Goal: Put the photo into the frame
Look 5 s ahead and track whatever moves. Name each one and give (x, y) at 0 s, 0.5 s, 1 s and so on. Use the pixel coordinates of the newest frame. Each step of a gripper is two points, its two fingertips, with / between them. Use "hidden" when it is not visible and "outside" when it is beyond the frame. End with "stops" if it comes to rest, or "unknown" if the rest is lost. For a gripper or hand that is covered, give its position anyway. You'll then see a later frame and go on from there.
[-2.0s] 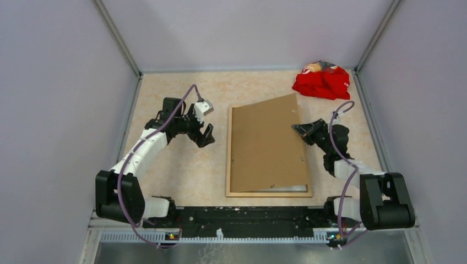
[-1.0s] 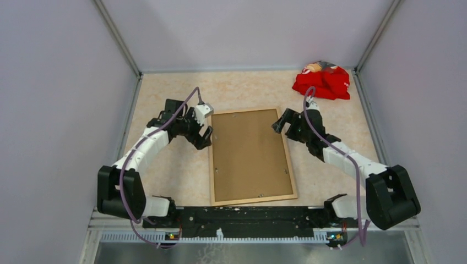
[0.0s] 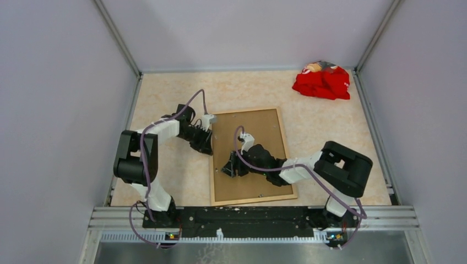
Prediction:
robot's left gripper: (210, 152)/(212, 154) (217, 139)/(218, 140) (213, 143)/(217, 145) (216, 147)/(217, 147) (217, 147)/(218, 147) (216, 147)/(217, 147) (216, 135)/(218, 136) stops
robot's right gripper: (221, 169)/(229, 166) (216, 165)/(224, 161) (217, 160)/(225, 156) (214, 160)/(222, 157) (213, 160)/(220, 157) (214, 158)/(221, 155) (230, 127)/(239, 126) (224, 126)/(232, 126) (220, 127)/(228, 127) stops

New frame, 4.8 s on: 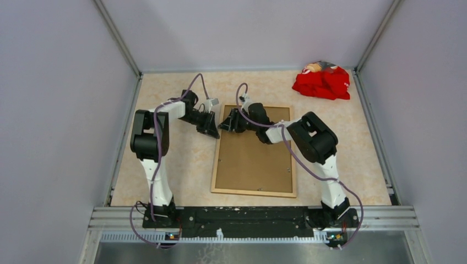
wooden picture frame: (255, 149) (255, 149) (255, 149) (255, 149) (255, 149) (255, 149) (255, 149) (255, 149) (252, 147) (248, 147) (245, 147)
brown backing board: (255, 149) (255, 149) (255, 149) (255, 149) (255, 149) (255, 149) (255, 149) (255, 149) (252, 147) (248, 147) (245, 147)
robot's left gripper: (218, 137)/(220, 137) (218, 137)/(220, 137) (218, 137)/(220, 137) (218, 137)/(220, 137) (218, 137)/(220, 137) (216, 137)/(218, 138) (205, 144)/(208, 147) (209, 155)/(212, 160) (213, 164)/(216, 170) (214, 159)/(216, 170) (186, 116)/(190, 119)
robot's right gripper: (218, 127)/(225, 127) (217, 127)/(223, 127) (217, 127)/(223, 127) (220, 129)/(226, 129) (217, 126)/(224, 127) (215, 126)/(224, 127) (268, 100)/(284, 106) (282, 117)/(298, 127) (244, 100)/(259, 105) (241, 98)/(257, 102) (264, 134)/(281, 139)

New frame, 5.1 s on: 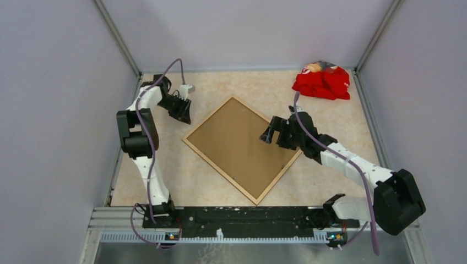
robot's left gripper: (187, 121)/(191, 123) (194, 129)/(195, 129) (196, 140)/(196, 140) (196, 157)/(197, 158) (200, 145)/(201, 146) stops
robot's right gripper: (261, 137)/(278, 141) (273, 155)/(290, 163) (278, 161)/(295, 170) (285, 141)/(303, 150) (245, 143)/(260, 145) (205, 144)/(218, 145) (199, 147)/(211, 148) (196, 147)/(207, 148) (196, 146)/(206, 148) (194, 148)/(205, 150) (199, 149)/(210, 150)

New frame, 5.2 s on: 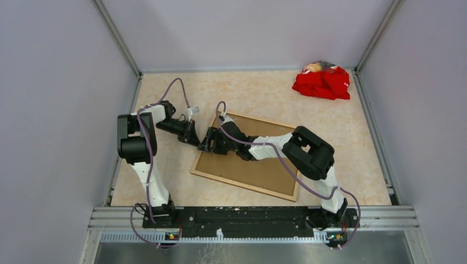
wooden picture frame: (251, 153) (251, 153) (251, 153) (251, 153) (253, 150) (248, 147) (242, 143) (242, 141) (245, 143) stops
brown backing board: (251, 153) (251, 153) (251, 153) (251, 153) (253, 150) (248, 147) (242, 143) (242, 141) (245, 143) stops
robot's left gripper: (201, 146)/(201, 146) (201, 146)/(201, 146) (201, 146)/(201, 146) (194, 146)/(196, 147) (195, 156)/(196, 158) (203, 173)/(204, 177) (216, 165)/(218, 172) (187, 127)/(190, 129) (193, 140)/(193, 140) (198, 158)/(199, 158) (202, 144)/(204, 145)
robot's right gripper: (198, 148)/(209, 150) (195, 146)/(205, 148) (194, 146)/(206, 148) (241, 120)/(257, 125) (296, 137)/(311, 149) (275, 111)/(290, 120) (245, 106)/(262, 109) (269, 130)/(288, 136) (270, 152)/(286, 161) (273, 131)/(289, 139) (252, 136)/(268, 138)

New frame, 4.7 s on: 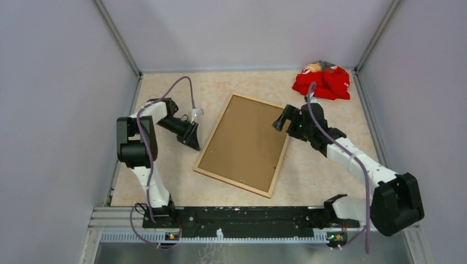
robot's right gripper: (274, 124)/(291, 131) (234, 145)/(249, 146) (209, 151)/(221, 150) (203, 153)/(215, 152) (200, 152)/(212, 153) (199, 152)/(210, 153) (198, 151)/(209, 151) (203, 154)/(214, 153) (200, 152)/(212, 151) stops

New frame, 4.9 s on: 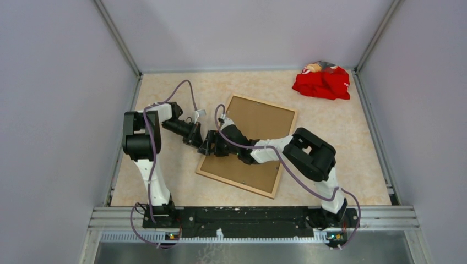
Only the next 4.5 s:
robot's left gripper: (206, 150)/(206, 150) (205, 143)/(206, 143) (214, 134)/(217, 134) (215, 133)/(216, 133) (216, 133)/(216, 133) (216, 133)/(216, 133) (216, 133)/(216, 133) (209, 134)/(211, 134) (207, 147)/(209, 149) (214, 169)/(215, 171)
robot's right gripper: (198, 150)/(210, 151) (207, 135)/(221, 135) (226, 121)/(239, 122) (220, 112)/(233, 114) (219, 110)/(231, 112) (218, 110)/(229, 112) (218, 111)/(228, 112) (243, 100)/(259, 105) (290, 126)/(306, 137) (260, 107)/(275, 114)

